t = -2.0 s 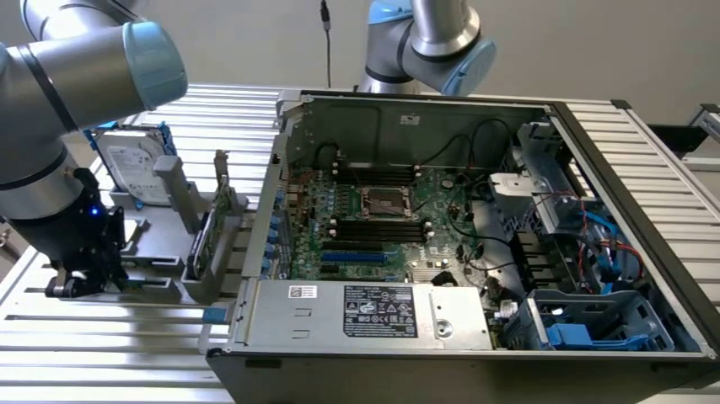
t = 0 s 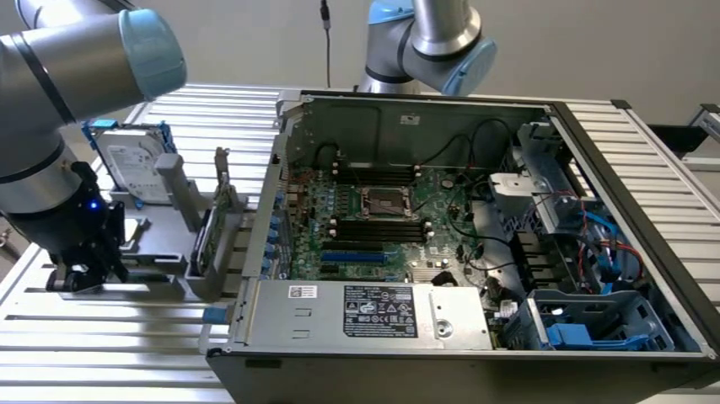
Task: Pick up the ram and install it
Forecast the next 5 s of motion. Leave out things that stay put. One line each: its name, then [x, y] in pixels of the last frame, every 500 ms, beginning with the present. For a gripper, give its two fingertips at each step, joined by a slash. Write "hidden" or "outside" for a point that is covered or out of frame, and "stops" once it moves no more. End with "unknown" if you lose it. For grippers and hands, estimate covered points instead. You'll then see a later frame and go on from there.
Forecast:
green RAM stick: [116, 278] [113, 271] [109, 262] [107, 253] [109, 242] [117, 230] [128, 217] [141, 202] [153, 188] [170, 176] [189, 164]
gripper: [118, 278]/[117, 281] [115, 272]/[114, 275] [110, 264]/[109, 266] [106, 253]/[105, 256] [107, 242]/[106, 245] [116, 230]/[114, 233] [128, 218]/[126, 221] [141, 203]/[140, 206] [156, 188]/[154, 191] [171, 171]/[170, 174] [189, 155]/[188, 158]

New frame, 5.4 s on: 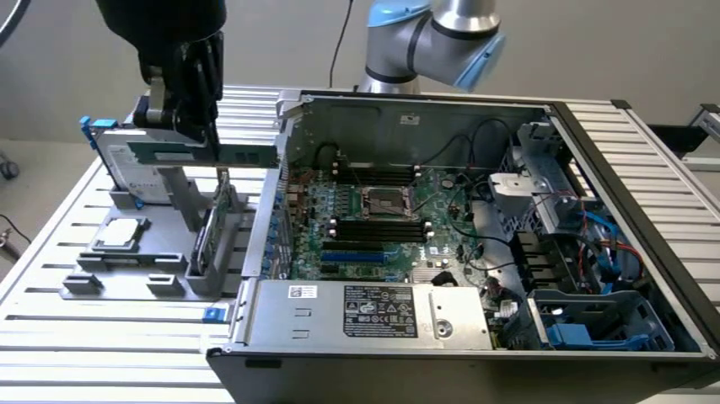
green RAM stick: [204, 155] [228, 155] [253, 155] [278, 155] [300, 156] [322, 157] [343, 158] [364, 160] [372, 163] [377, 165] [380, 167]
gripper: [208, 151]/[207, 154] [232, 151]/[231, 154] [257, 152]/[256, 155] [281, 152]/[281, 155] [306, 151]/[305, 154] [330, 151]/[329, 154] [351, 153]/[351, 156] [366, 156]/[366, 159] [375, 159]/[375, 162] [380, 162]/[380, 165] [382, 164]/[383, 167]

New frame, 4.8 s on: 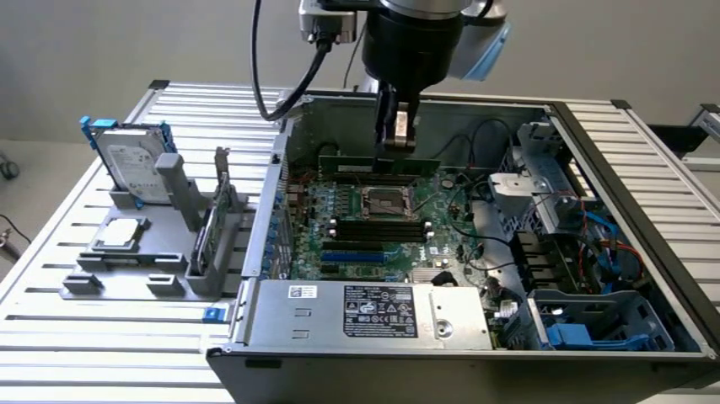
green RAM stick: [379, 166] [382, 169] [383, 171] [385, 173] [387, 175] [388, 176] stops
gripper: [381, 163]/[382, 166] [384, 166]/[384, 168] [385, 168]/[386, 170] [387, 170]/[387, 172] [388, 172]/[388, 174] [389, 174]/[390, 176] stops

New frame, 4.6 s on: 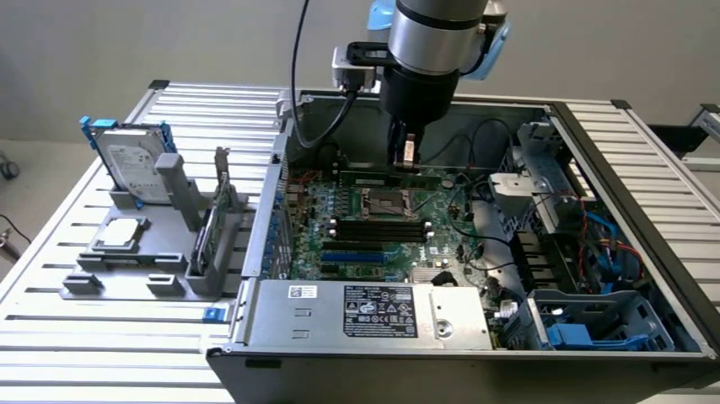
green RAM stick: [390, 181] [390, 181] [390, 184] [388, 189] [387, 193] [386, 199] [385, 202] [384, 206] [384, 210] stops
gripper: [391, 178]/[392, 181] [391, 178]/[392, 181] [391, 180]/[391, 183] [388, 185]/[388, 188] [386, 190]/[387, 192] [386, 196]/[386, 198] [386, 201]/[386, 203] [386, 202]/[386, 205] [385, 207]/[385, 209] [385, 211]/[385, 214] [384, 216]/[384, 218]

